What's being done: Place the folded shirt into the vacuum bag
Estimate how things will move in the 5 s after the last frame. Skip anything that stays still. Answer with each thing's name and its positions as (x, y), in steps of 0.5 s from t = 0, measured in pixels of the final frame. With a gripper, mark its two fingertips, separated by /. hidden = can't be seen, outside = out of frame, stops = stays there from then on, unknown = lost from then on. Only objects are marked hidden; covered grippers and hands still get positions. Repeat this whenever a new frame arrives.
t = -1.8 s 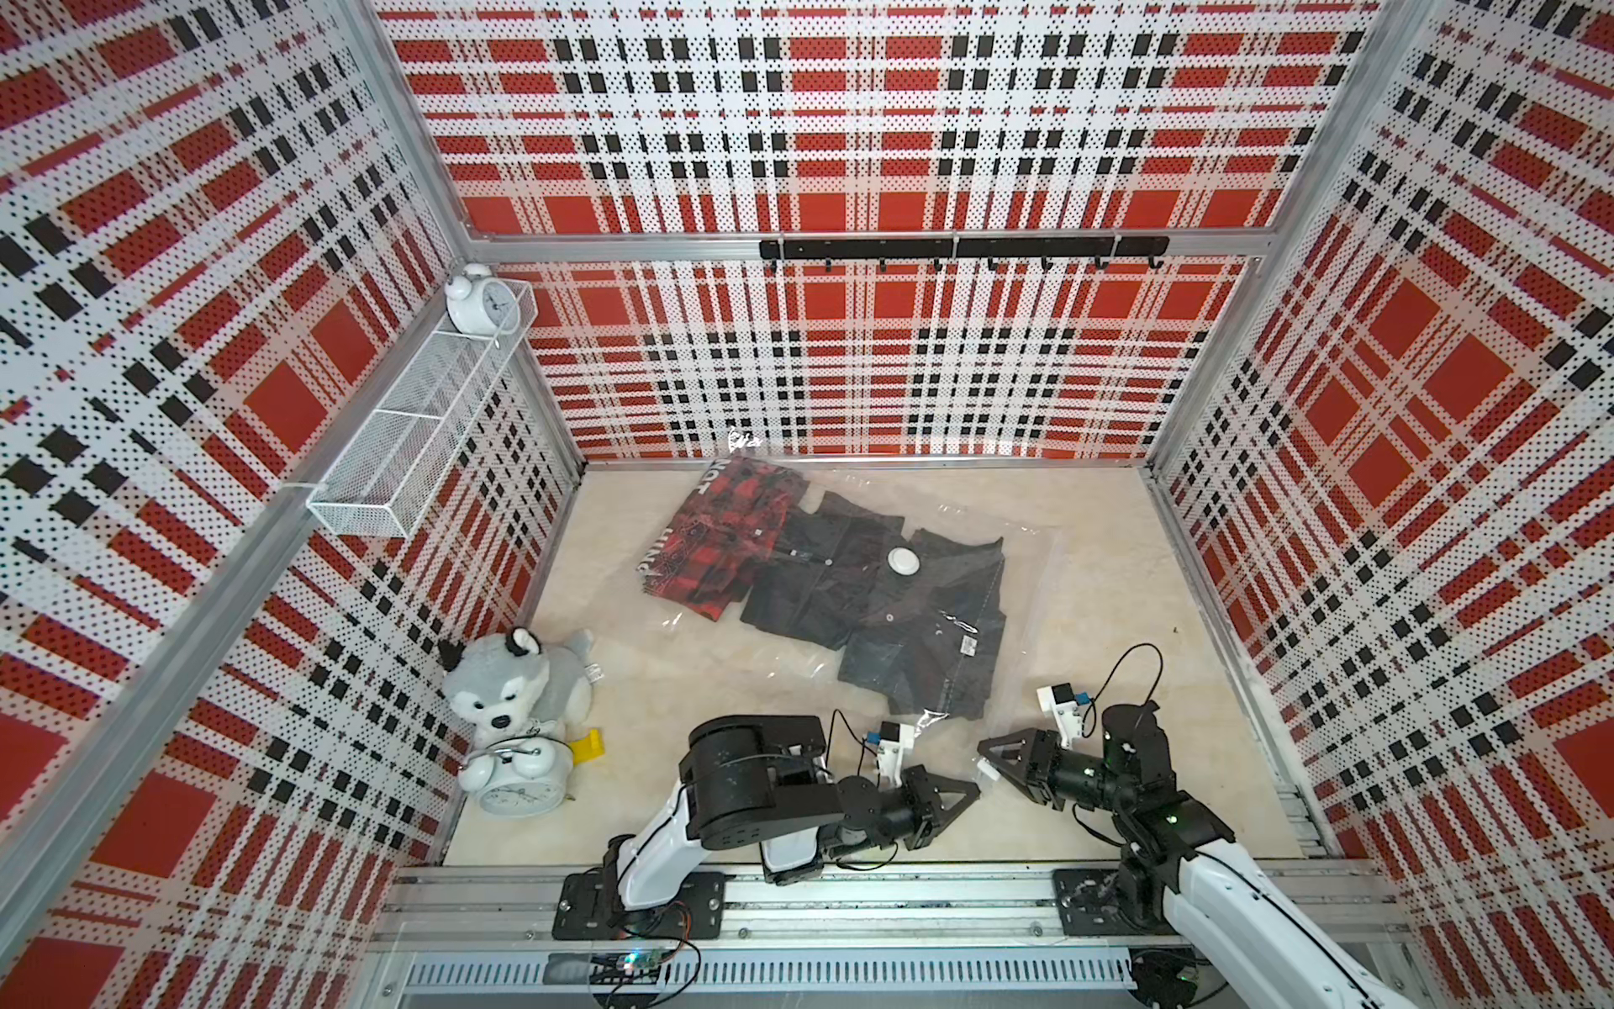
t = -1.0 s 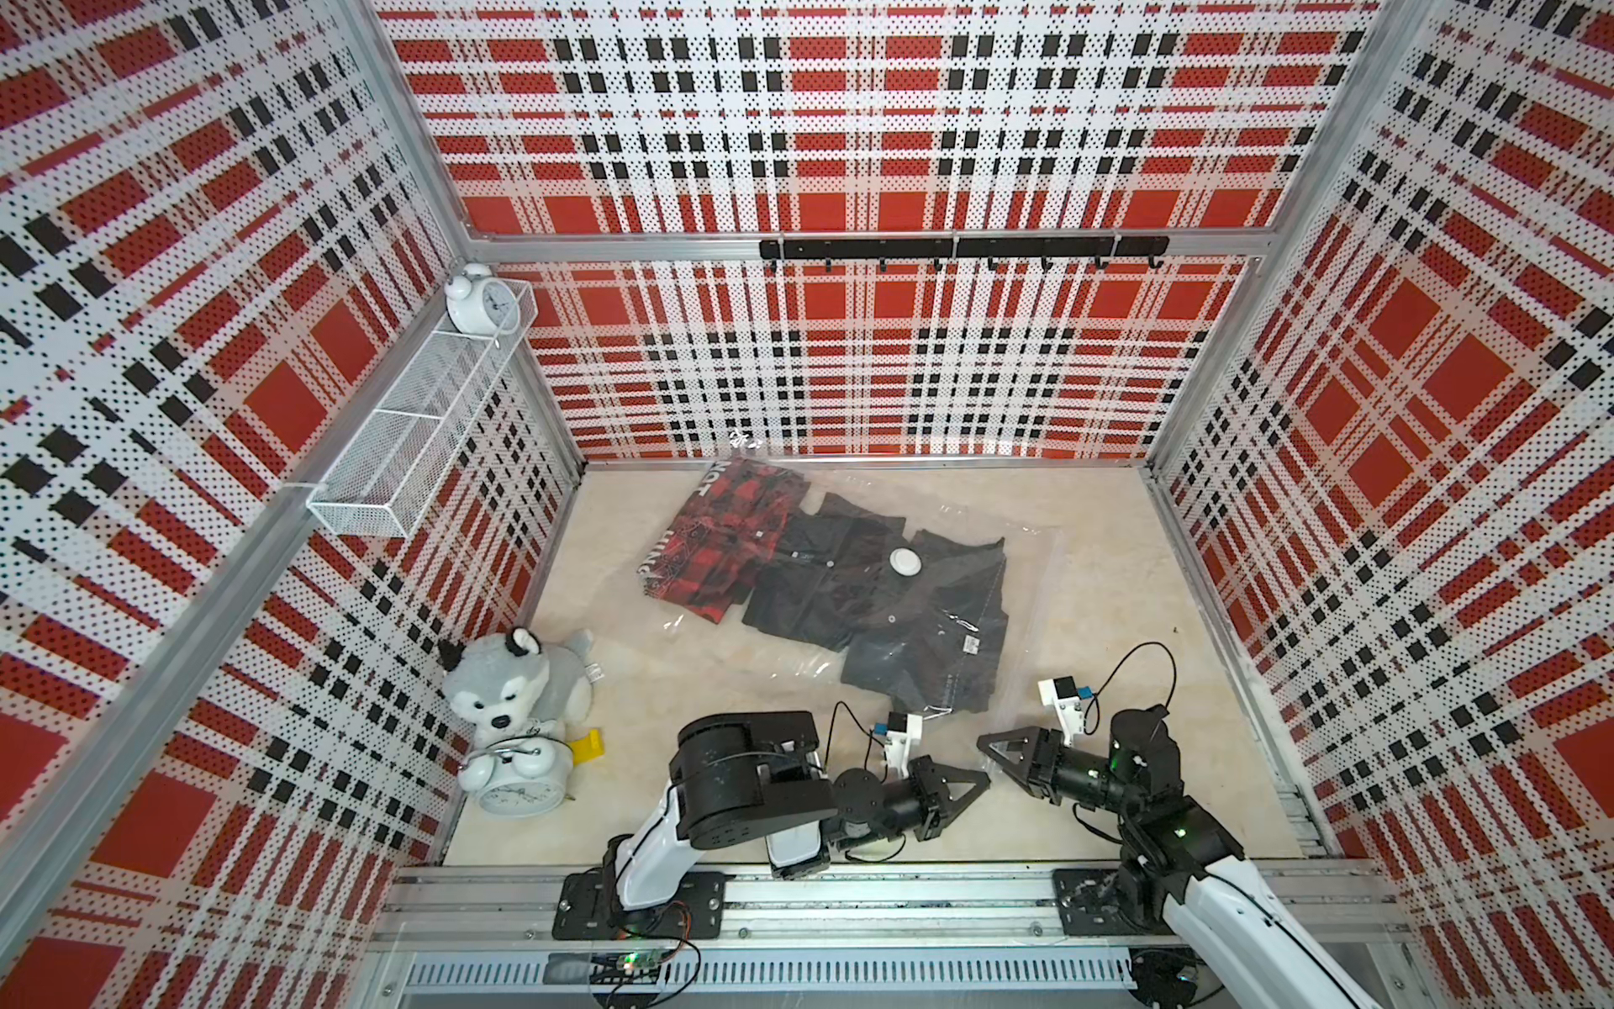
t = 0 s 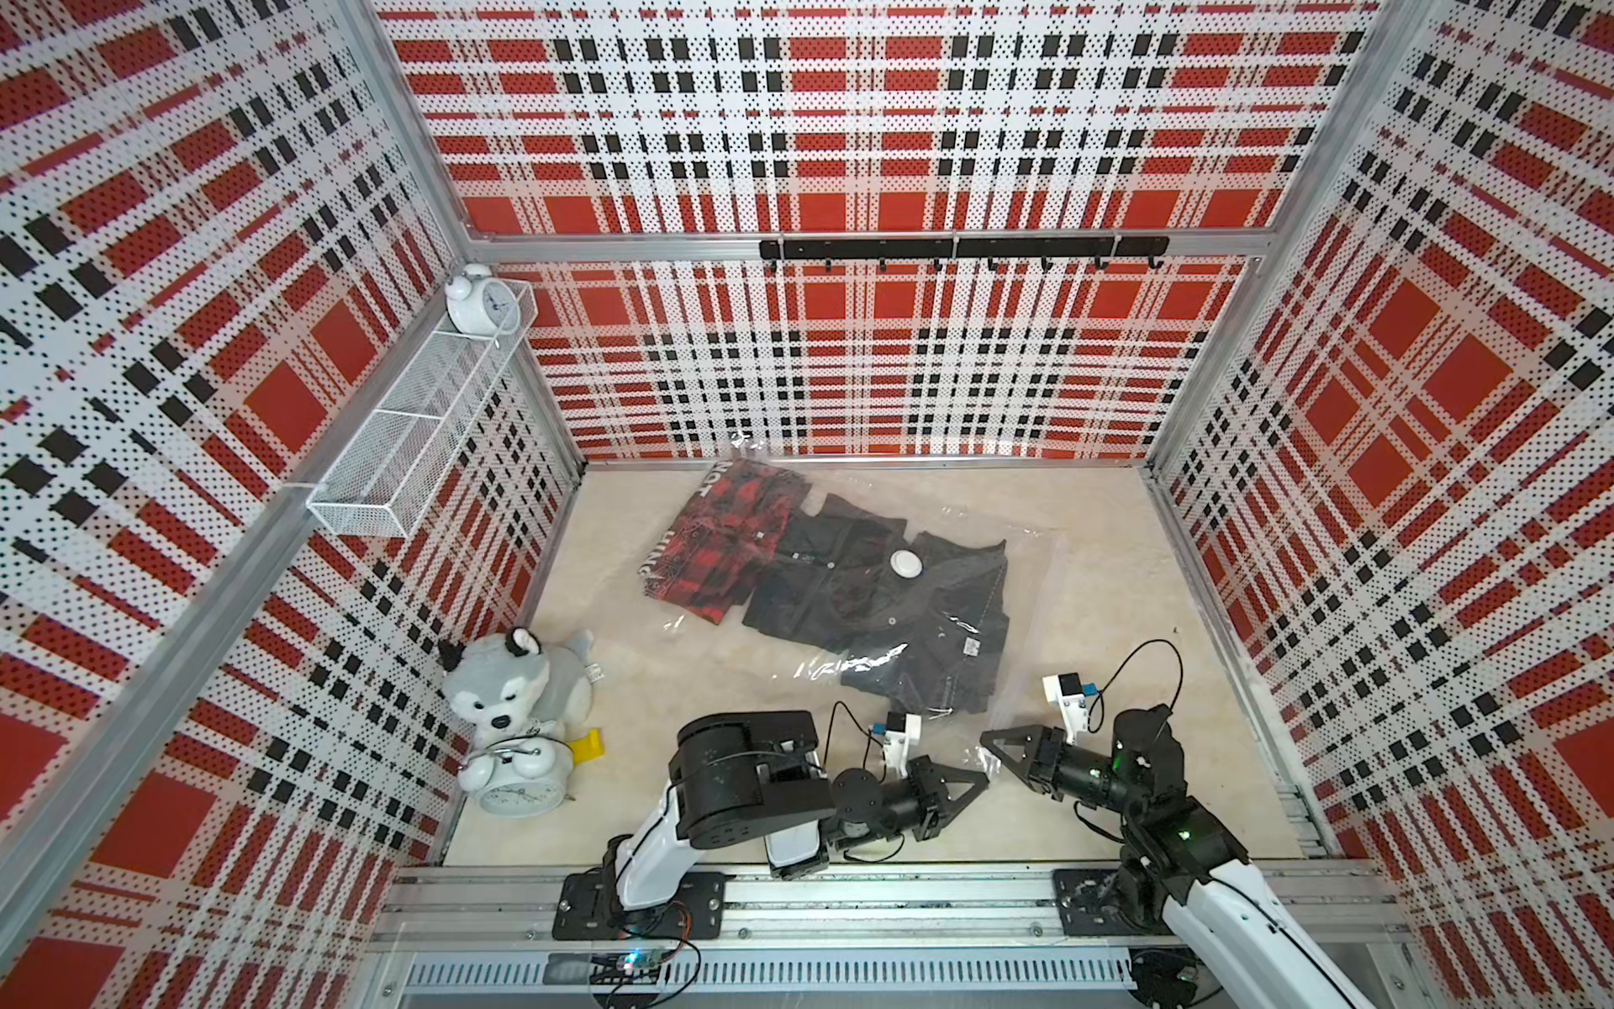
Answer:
robot's left gripper: (985, 783)/(985, 782) (984, 785)/(985, 784) (983, 786)/(983, 786) (981, 788)/(982, 787) (981, 789)/(981, 788) (977, 791)/(977, 790) (973, 802)/(973, 800) (968, 806)/(968, 805) (962, 813)/(962, 812) (950, 849)/(950, 848) (960, 834)/(975, 810)
robot's right gripper: (982, 743)/(986, 748) (982, 746)/(987, 751) (983, 750)/(987, 754) (981, 753)/(986, 758) (980, 758)/(984, 761) (982, 762)/(985, 764) (979, 772)/(981, 775) (978, 772)/(981, 775) (977, 780)/(979, 783) (995, 761)/(998, 765) (993, 739)/(995, 742)

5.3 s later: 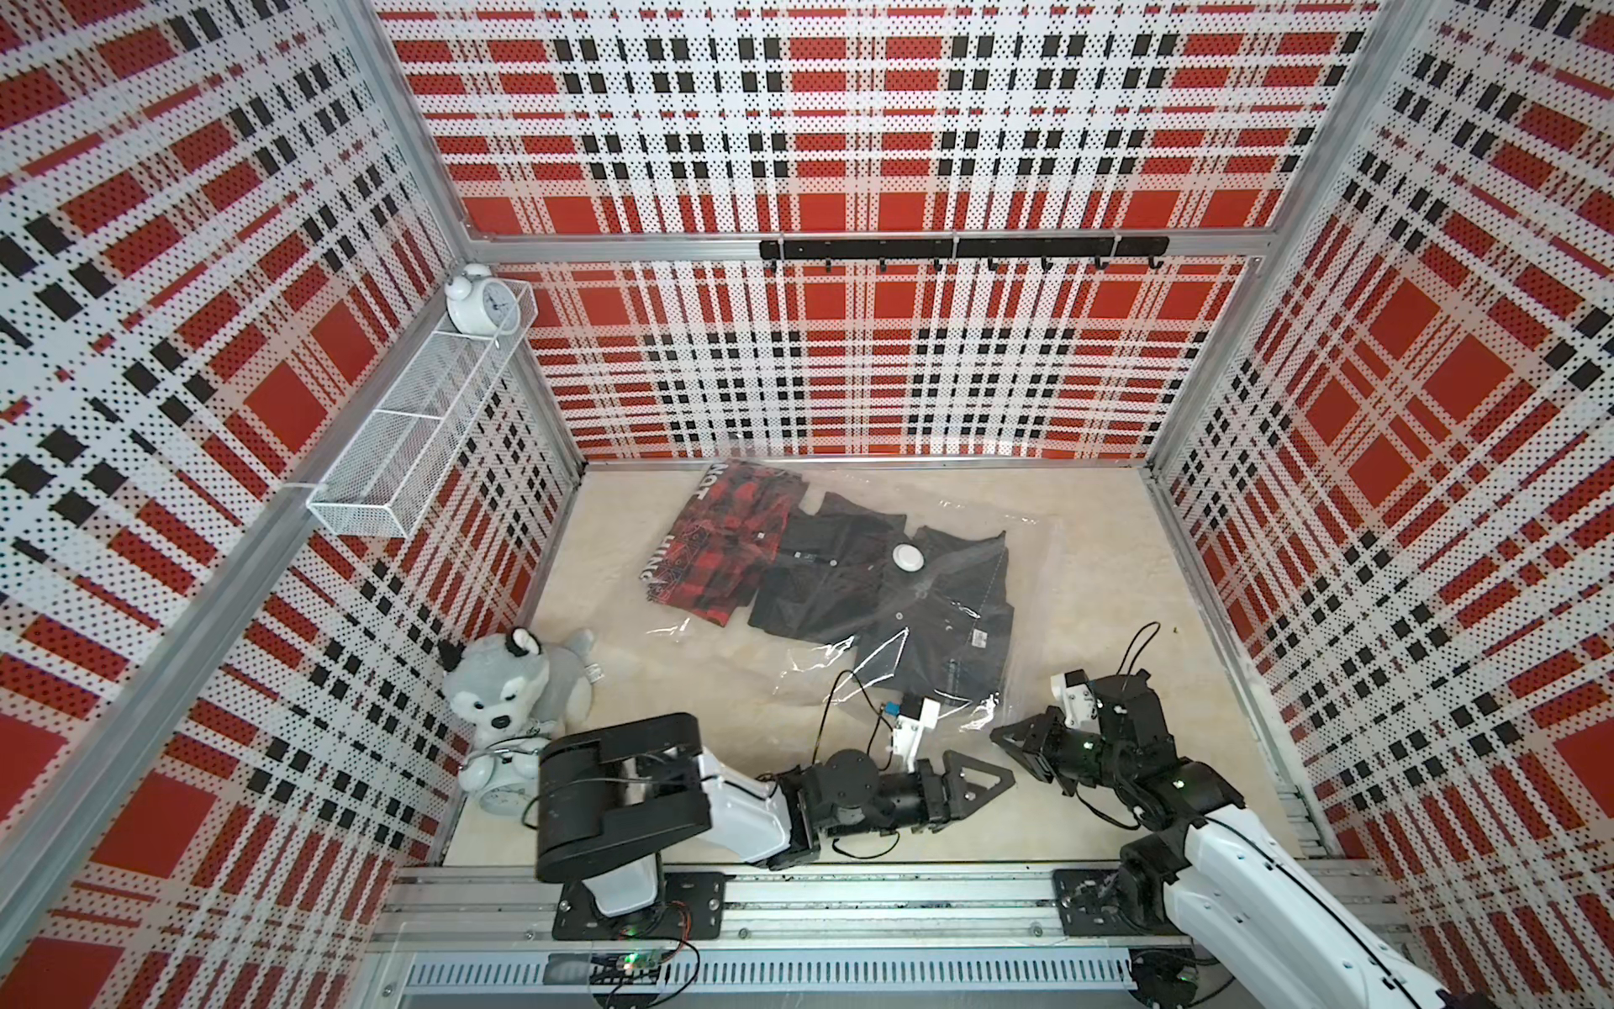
robot's left gripper: (985, 793)/(1010, 780) (969, 736)/(1036, 781) (945, 725)/(986, 772) (962, 724)/(992, 761) (992, 734)/(998, 742) (997, 741)/(999, 743) (993, 751)/(995, 754) (994, 755)/(995, 758) (989, 756)/(990, 759) stops

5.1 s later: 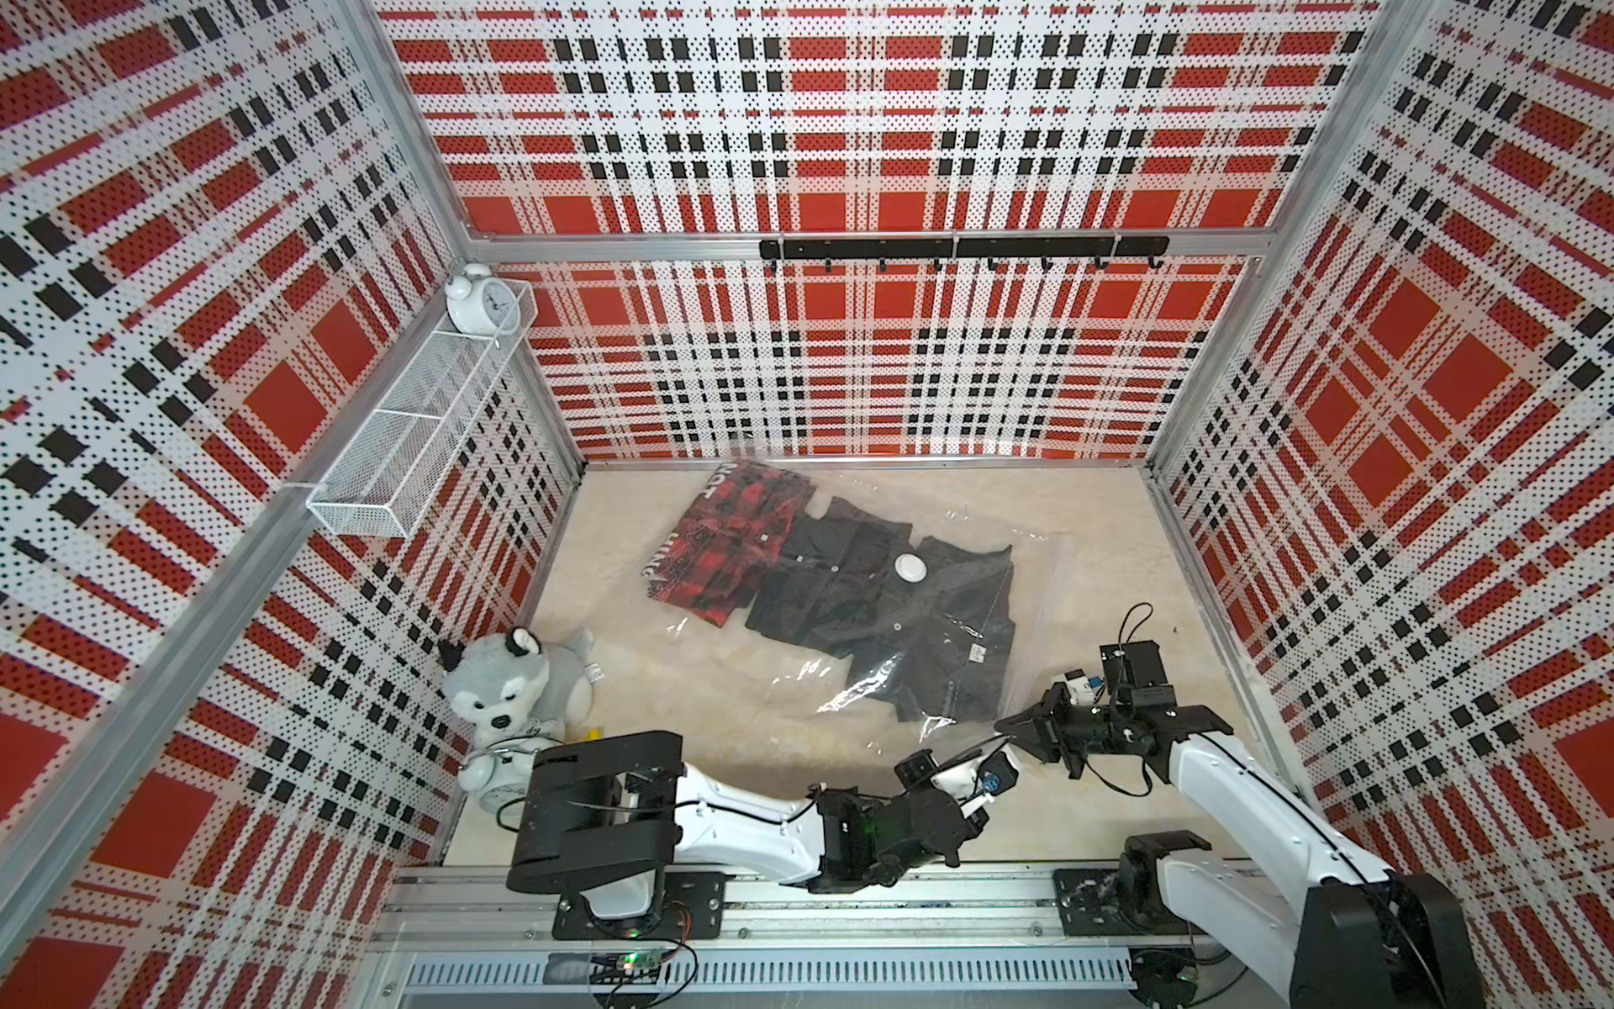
small white slider clip: (999, 729) (1008, 719) (1016, 709) (1021, 703) (1023, 701) (1028, 701) (1034, 679) (1034, 653) (1035, 628) (1037, 609) (1037, 598)
robot's left gripper: (979, 755)/(980, 757) (972, 753)/(974, 755) (974, 755)/(976, 758) (976, 759)/(978, 762) (990, 779)/(992, 781) (991, 787)/(993, 790) (975, 779)/(977, 781) (961, 766)/(963, 768) (948, 755)/(950, 757) (940, 752)/(942, 754) (925, 751)/(927, 752)
robot's right gripper: (1001, 726)/(1004, 731) (1007, 714)/(1009, 719) (1024, 706)/(1026, 710) (1023, 699)/(1025, 703) (1036, 704)/(1038, 709) (1033, 703)/(1036, 707) (1038, 677)/(1039, 681) (1037, 651)/(1039, 655) (1039, 624)/(1041, 628) (1039, 605)/(1041, 609) (1041, 593)/(1042, 598)

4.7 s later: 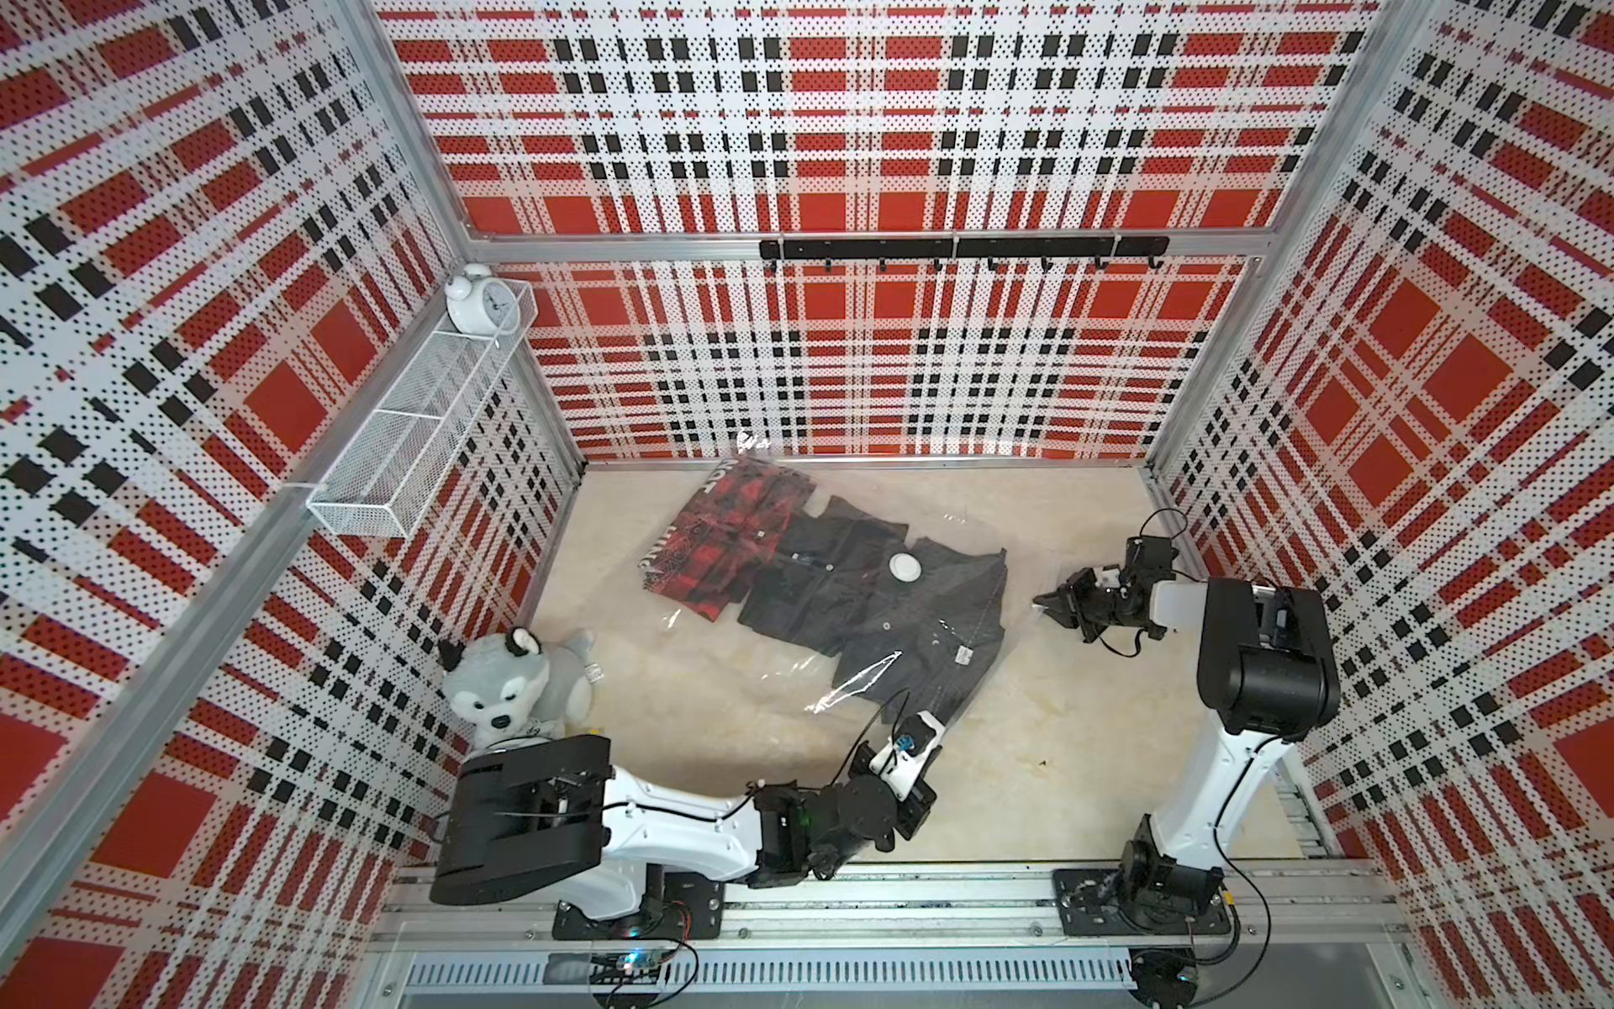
clear vacuum bag with folded shirts: (835, 598) (830, 598) (826, 598) (825, 598) (826, 598) (850, 601) (882, 613) (893, 621) (904, 628) (909, 627) (908, 615)
small white slider clip: (1037, 603) (1037, 595) (1037, 594) (1037, 593) (1043, 590) (1058, 568) (1083, 550) (1092, 545) (1101, 539) (1100, 535) (1084, 520)
robot's left gripper: (937, 751)/(939, 753) (915, 751)/(917, 753) (905, 749)/(907, 751) (891, 749)/(893, 751) (903, 762)/(905, 764) (999, 742)/(1001, 744) (1122, 709)/(1144, 729) (1010, 619)/(1068, 654) (863, 580)/(914, 582) (822, 611)/(870, 606) (800, 583)/(845, 573)
robot's right gripper: (1041, 599)/(1042, 603) (1041, 591)/(1043, 595) (1042, 588)/(1043, 593) (1042, 588)/(1043, 593) (1089, 547)/(1096, 573) (1120, 553)/(1145, 602) (1173, 565)/(1198, 618) (1153, 555)/(1178, 604) (974, 563)/(1000, 586) (932, 616)/(953, 633) (921, 574)/(946, 591)

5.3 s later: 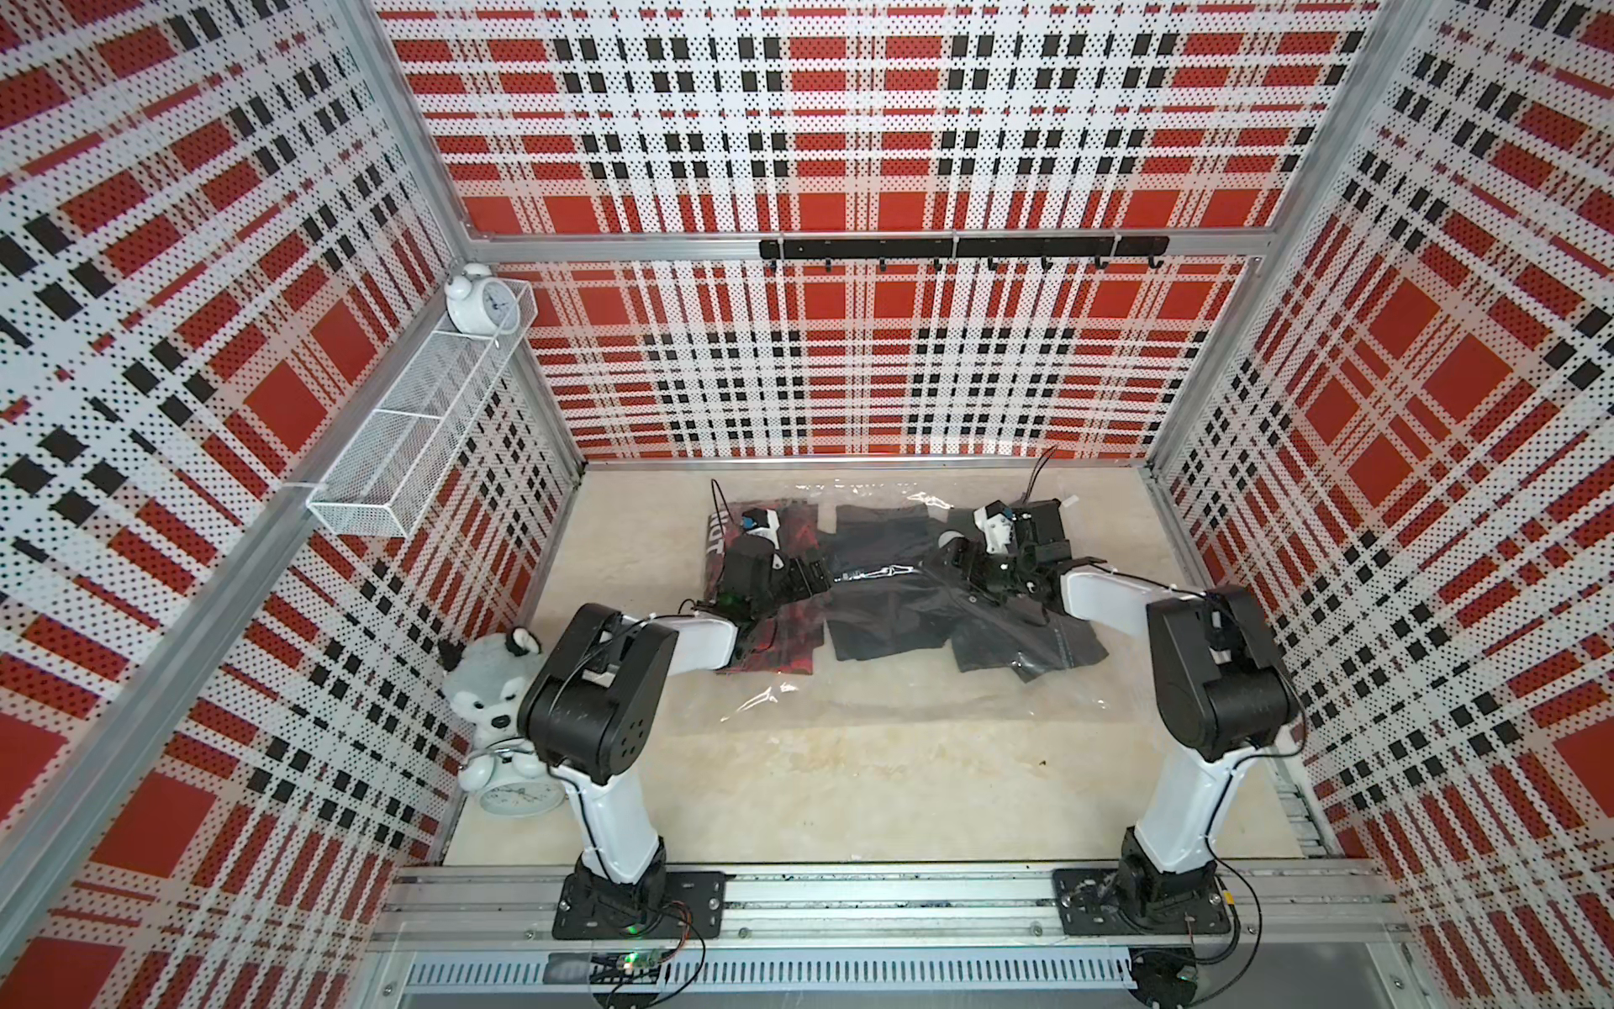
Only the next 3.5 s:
robot's left gripper: (787, 568)/(833, 556) (771, 568)/(833, 564) (676, 626)/(744, 612) (608, 642)/(675, 622) (595, 636)/(660, 616) (610, 604)/(673, 591) (622, 590)/(686, 580) unknown
robot's right gripper: (925, 562)/(954, 580) (986, 535)/(1035, 543) (1079, 595)/(1149, 603) (1079, 613)/(1149, 627) (1087, 599)/(1153, 615) (1073, 588)/(1139, 599) (1074, 577)/(1139, 588) unknown

